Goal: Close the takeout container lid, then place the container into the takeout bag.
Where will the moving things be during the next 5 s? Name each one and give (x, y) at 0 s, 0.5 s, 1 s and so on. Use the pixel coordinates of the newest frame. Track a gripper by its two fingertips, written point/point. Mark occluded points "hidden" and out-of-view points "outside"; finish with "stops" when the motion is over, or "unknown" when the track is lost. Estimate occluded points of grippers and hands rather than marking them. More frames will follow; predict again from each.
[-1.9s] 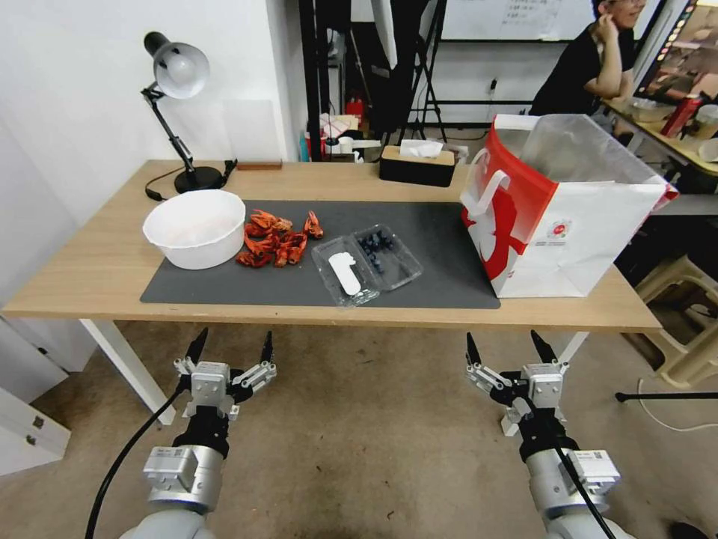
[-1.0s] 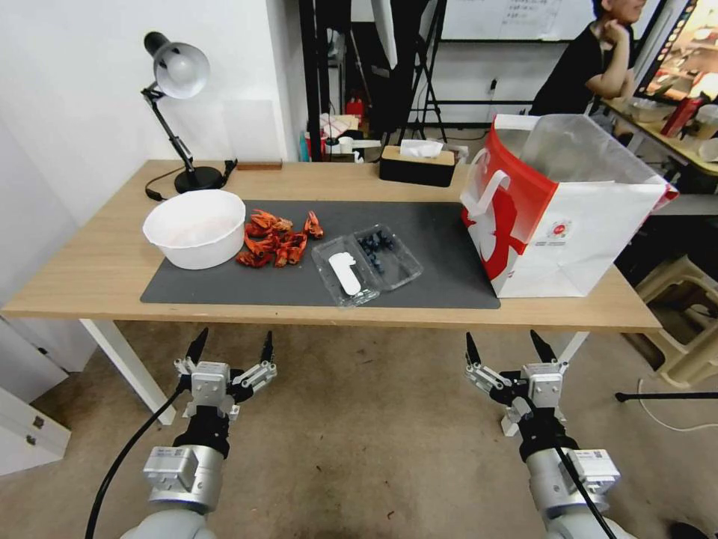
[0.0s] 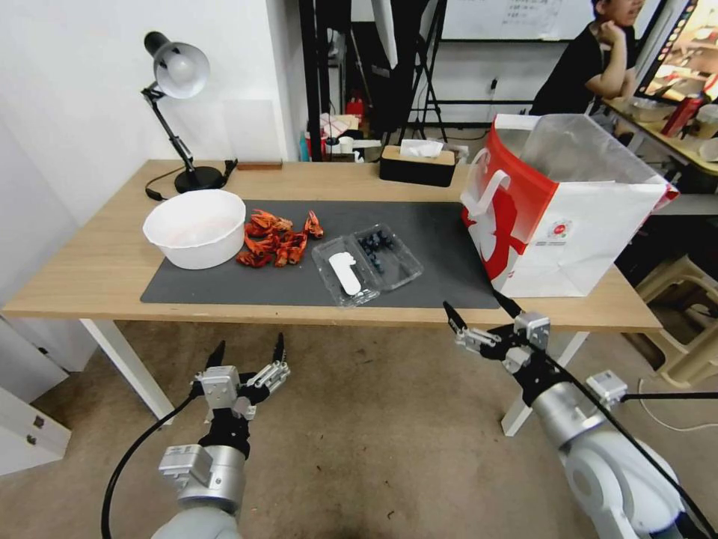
robot's right gripper: (493, 292)/(446, 303) (470, 253)/(427, 262) (436, 240)/(397, 247) (427, 235)/(390, 249) (419, 221)/(386, 242) (422, 220)/(393, 247) (433, 233)/(404, 260) (436, 240)/(408, 268) (437, 245)/(409, 272) (435, 251)/(406, 278) (436, 256)/(408, 284)

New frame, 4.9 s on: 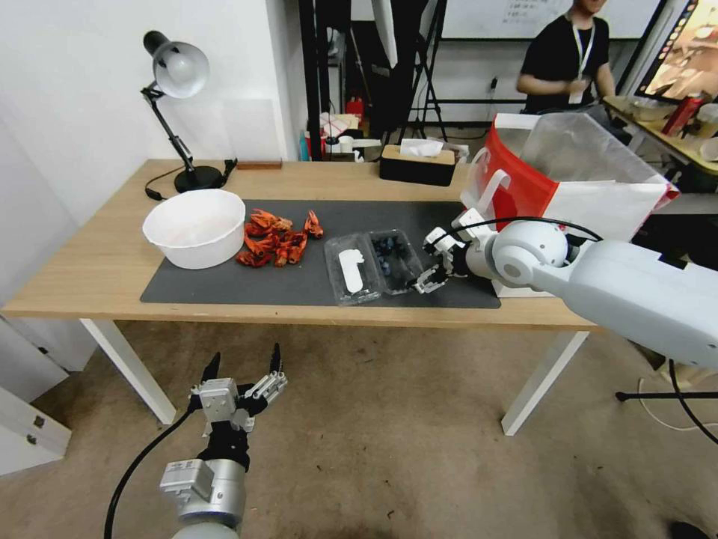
robot's left gripper: (222, 355)/(278, 346) (222, 355)/(278, 346) (221, 355)/(277, 346) (221, 354)/(277, 345) (222, 354)/(278, 345) (233, 354)/(288, 345) (287, 341)/(321, 315) (344, 305)/(370, 276) (366, 301)/(395, 272) (363, 306)/(392, 276) (362, 308)/(391, 278)
robot's right gripper: (437, 256)/(408, 283) (432, 257)/(404, 286) (432, 254)/(403, 282) (451, 231)/(413, 248) (487, 262)/(440, 279) (540, 329)/(486, 333) (535, 354)/(485, 358) (535, 360)/(484, 364) (539, 363)/(487, 367) (537, 366)/(486, 369) (534, 370)/(484, 374)

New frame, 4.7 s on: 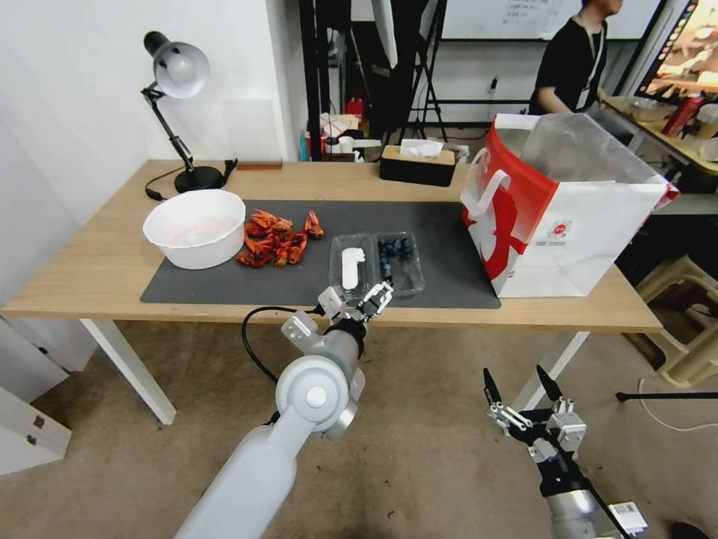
clear plastic takeout container: (376, 266) (376, 266) (377, 265) (378, 263) (380, 257) (392, 256) (398, 256) stops
robot's left gripper: (362, 309)/(391, 279) (361, 307)/(388, 276) (361, 302)/(388, 271) (364, 297)/(389, 265) (366, 286)/(389, 255) (375, 273)/(400, 244) (382, 261)/(408, 234) (404, 258)/(434, 232) (422, 262)/(440, 245) (424, 272)/(429, 268) (419, 272)/(419, 272)
robot's right gripper: (536, 368)/(486, 371) (533, 372)/(482, 376) (534, 374)/(483, 377) (536, 375)/(485, 379) (535, 377)/(484, 381) (536, 378)/(485, 383) (537, 379)/(485, 383) (539, 380)/(487, 384) (538, 381)/(487, 385) (540, 353)/(491, 360) (526, 259)/(506, 241)

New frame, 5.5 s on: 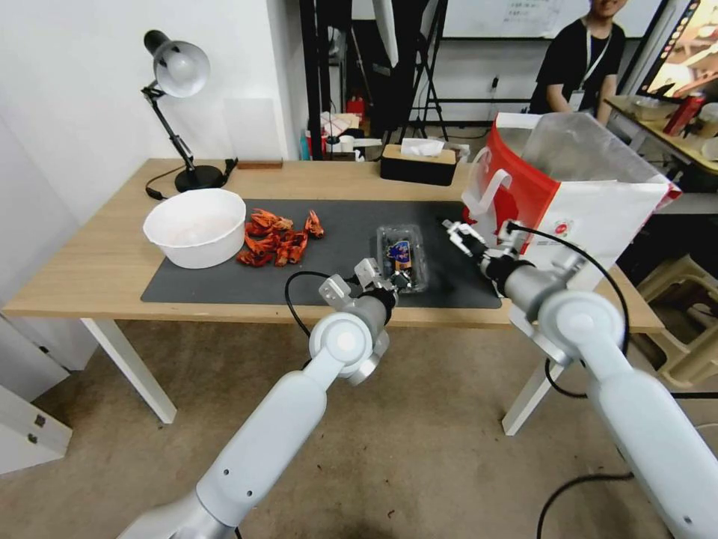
clear plastic takeout container: (402, 259) (402, 259) (401, 260) (401, 260) (402, 261) (412, 262) (421, 263) (448, 200) (475, 137) (501, 74) hidden
robot's left gripper: (412, 271)/(412, 271) (410, 272)/(411, 272) (410, 270)/(410, 270) (410, 269)/(410, 269) (408, 268)/(408, 268) (351, 278)/(351, 277) (318, 303)/(319, 303) (273, 318)/(299, 320) (250, 330)/(297, 332) (248, 338)/(295, 338) (250, 345)/(296, 344)
robot's right gripper: (463, 242)/(439, 217) (439, 255)/(408, 237) (425, 268)/(393, 250) (416, 269)/(394, 256) (408, 266)/(404, 263) (408, 258)/(407, 258) (428, 262)/(428, 262) (417, 253)/(417, 253) (420, 177)/(420, 177) (512, 76)/(512, 76) (631, 62)/(631, 62)

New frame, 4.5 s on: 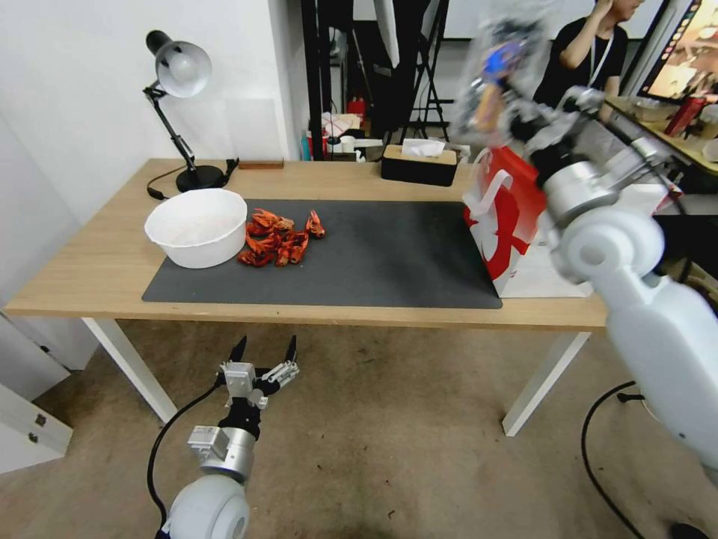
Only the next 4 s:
robot's right gripper: (512, 76)/(512, 76) (631, 62)/(631, 62) (603, 120)/(597, 111) (601, 133)/(581, 103) (549, 143)/(508, 136) (552, 208)/(502, 219) (565, 290)/(516, 291) (558, 326)/(510, 321) (547, 336)/(500, 331)

